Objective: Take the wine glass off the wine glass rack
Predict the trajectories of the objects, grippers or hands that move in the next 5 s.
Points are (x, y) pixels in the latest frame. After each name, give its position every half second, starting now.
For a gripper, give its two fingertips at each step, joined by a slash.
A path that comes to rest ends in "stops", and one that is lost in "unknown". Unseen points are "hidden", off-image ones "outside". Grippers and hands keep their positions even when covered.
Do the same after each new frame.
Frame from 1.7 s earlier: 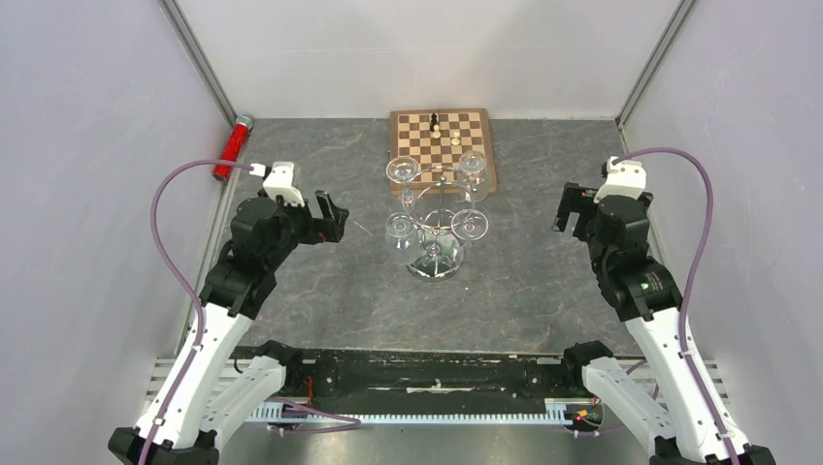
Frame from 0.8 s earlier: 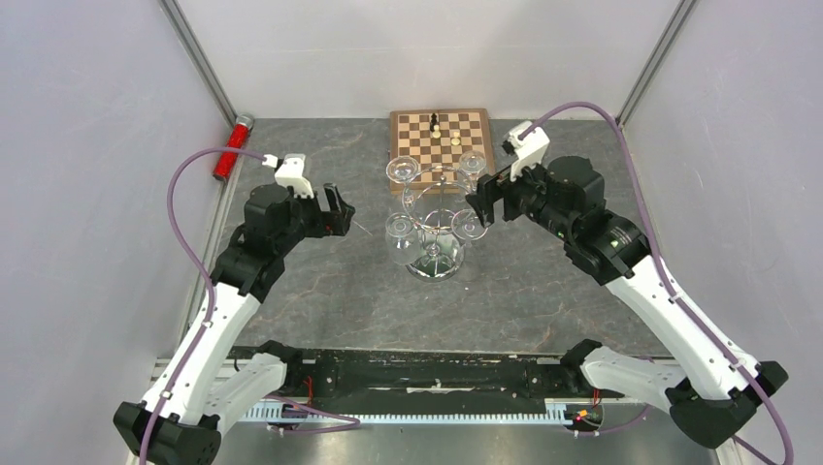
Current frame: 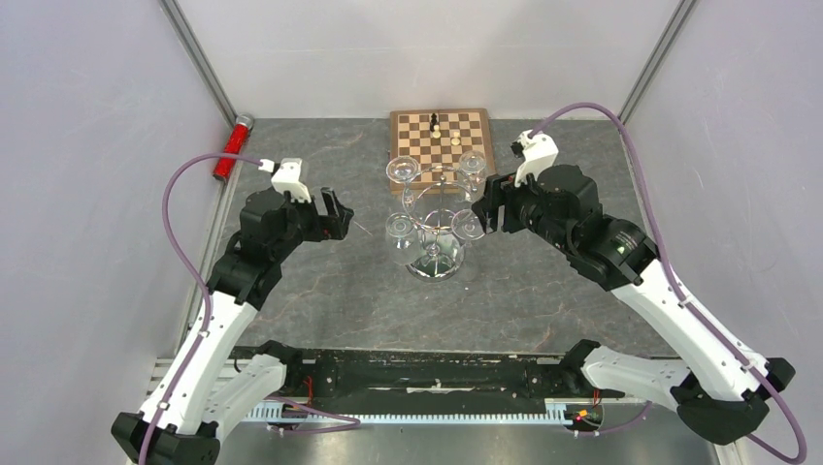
clear champagne flute: (465, 236) (465, 236) (465, 236) (465, 236) (465, 236) (465, 236) (464, 236) (463, 234) (467, 230) (470, 227) (481, 224)
robot's right gripper: (475, 204)/(504, 195) (478, 228)/(504, 227) (478, 234)/(498, 238) (480, 230)/(492, 238) (482, 226)/(489, 233) (479, 224)/(485, 229) (476, 228)/(479, 231) (478, 229)/(479, 229) (479, 229)/(479, 229) (482, 226)/(482, 227) (487, 228)/(488, 229)

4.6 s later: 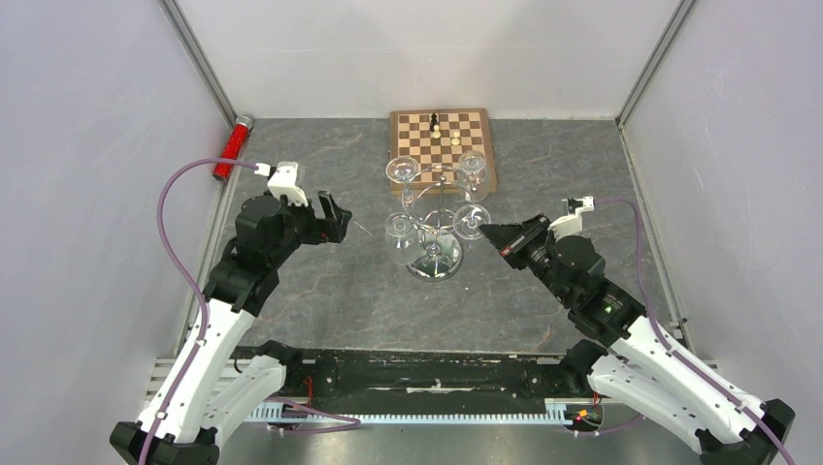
clear champagne flute: (471, 226) (483, 223) (491, 227) (506, 230) (509, 202) (486, 171) (435, 174) (396, 175) (378, 175) stops
robot's left gripper: (315, 210)/(348, 212) (315, 210)/(348, 212) (320, 212)/(354, 215) (349, 212)/(373, 215) (370, 222)/(385, 220) (378, 218)/(390, 212) (381, 204)/(390, 196) (378, 199)/(386, 191) (382, 203)/(387, 196) (384, 202)/(385, 201) (385, 206)/(385, 206)
robot's right gripper: (482, 226)/(483, 226) (489, 230)/(489, 230) (500, 238)/(500, 239) (519, 241)/(519, 241) (506, 216)/(507, 215) (490, 196)/(491, 196) (451, 203)/(451, 202) (407, 223)/(407, 222) (388, 226)/(388, 225) (385, 230)/(386, 229) (384, 244)/(392, 220)

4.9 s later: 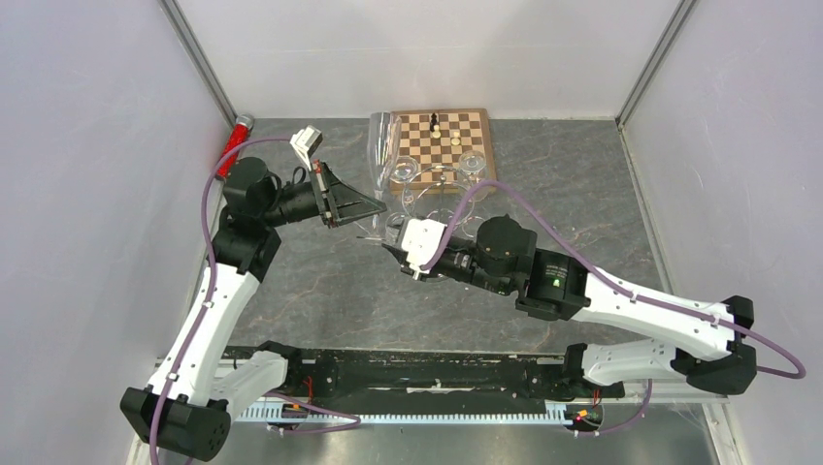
clear champagne flute: (381, 179) (382, 196) (391, 233) (401, 273) (400, 296) (395, 310) (393, 316) (396, 319) (405, 318) (428, 310) (473, 278)
robot's left gripper: (385, 205)/(385, 205) (383, 220)/(383, 220) (384, 252)/(384, 252) (389, 307)/(389, 307) (384, 325)/(384, 325) (374, 341)/(374, 341) (374, 344)/(374, 344) (373, 344)/(373, 344) (376, 332)/(371, 352) (376, 314)/(376, 341) (375, 285)/(385, 309)
robot's right gripper: (383, 241)/(389, 225) (403, 238)/(418, 202) (424, 219)/(444, 180) (427, 242)/(442, 206) (441, 265)/(450, 237) (429, 286)/(435, 263) (418, 301)/(420, 288) (418, 302)/(418, 298) (419, 304)/(419, 302) (437, 307)/(437, 305) (473, 282)/(474, 280)

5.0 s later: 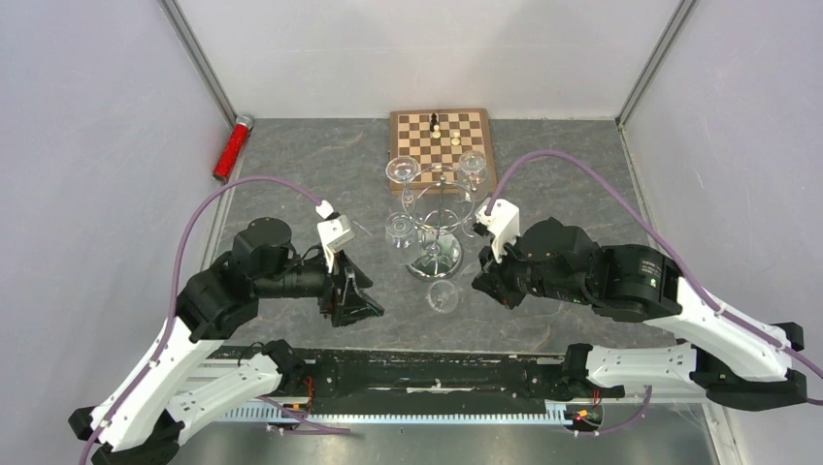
clear champagne flute: (475, 277) (517, 236) (548, 205) (560, 166) (560, 144) stops
robot's left gripper: (375, 284)/(385, 308) (363, 263)/(380, 283) (362, 260)/(382, 278) (360, 260)/(380, 277) (359, 259)/(379, 276) (360, 259)/(380, 274) (360, 258)/(380, 274) (360, 258)/(381, 274) (360, 258)/(380, 274) (356, 255)/(380, 271) (367, 244)/(392, 254)
robot's right gripper: (474, 281)/(475, 279) (510, 241)/(512, 240) (537, 201)/(539, 201) (556, 155)/(558, 154) (561, 134)/(563, 135) (558, 135)/(559, 135) (556, 133)/(558, 133) (551, 131)/(564, 132) (550, 118)/(569, 119) (569, 79)/(594, 81) (547, 126)/(573, 126)

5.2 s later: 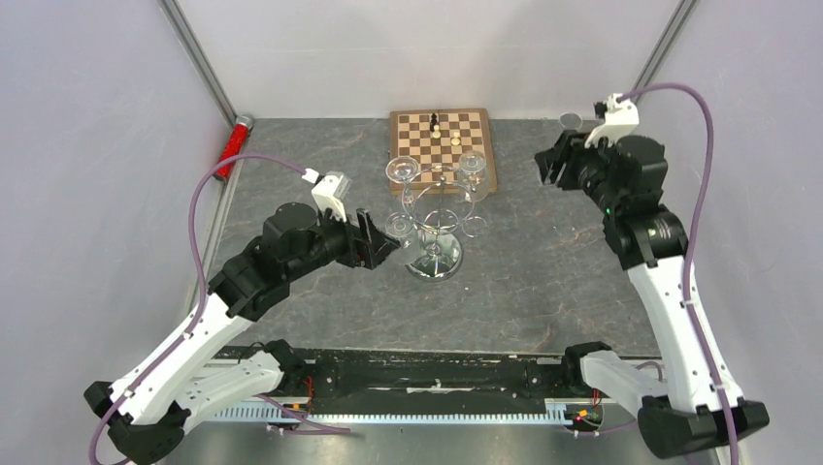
robot's left gripper: (374, 235)/(398, 241) (383, 226)/(403, 223) (376, 226)/(389, 216) (384, 232)/(392, 223) (388, 225)/(393, 220) (390, 224)/(392, 221) (390, 221)/(392, 219) (394, 218)/(396, 217) (400, 216)/(402, 214) (405, 219)/(406, 217) (407, 219)/(407, 219)
robot's right gripper: (539, 154)/(563, 153) (526, 201)/(546, 198) (517, 227)/(534, 223) stops

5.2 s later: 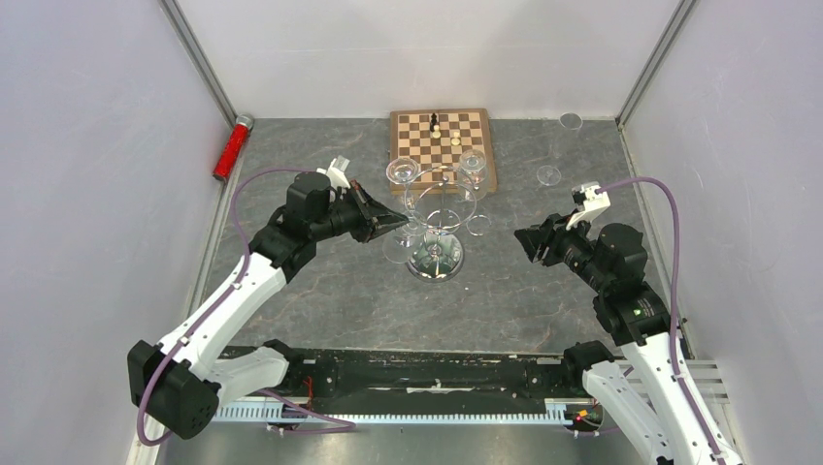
clear wine glass: (403, 240) (399, 241) (397, 241) (396, 241) (396, 242) (396, 243) (396, 247) (396, 256) (408, 273) (426, 288) (440, 289)
robot's left gripper: (407, 219)/(407, 219) (402, 221)/(402, 221) (400, 223)/(400, 223) (397, 225)/(397, 225) (395, 226)/(395, 226) (393, 227)/(393, 227) (391, 230)/(391, 230) (391, 240)/(391, 240) (399, 262)/(399, 262) (425, 285)/(425, 285) (447, 307)/(447, 307)
robot's right gripper: (516, 230)/(529, 227) (516, 230)/(529, 227) (515, 230)/(528, 227) (515, 231)/(527, 227) (514, 231)/(526, 228) (513, 231)/(525, 228) (512, 231)/(524, 228) (512, 228)/(525, 225) (502, 246)/(515, 240) (494, 269)/(504, 263) (485, 283)/(493, 281)

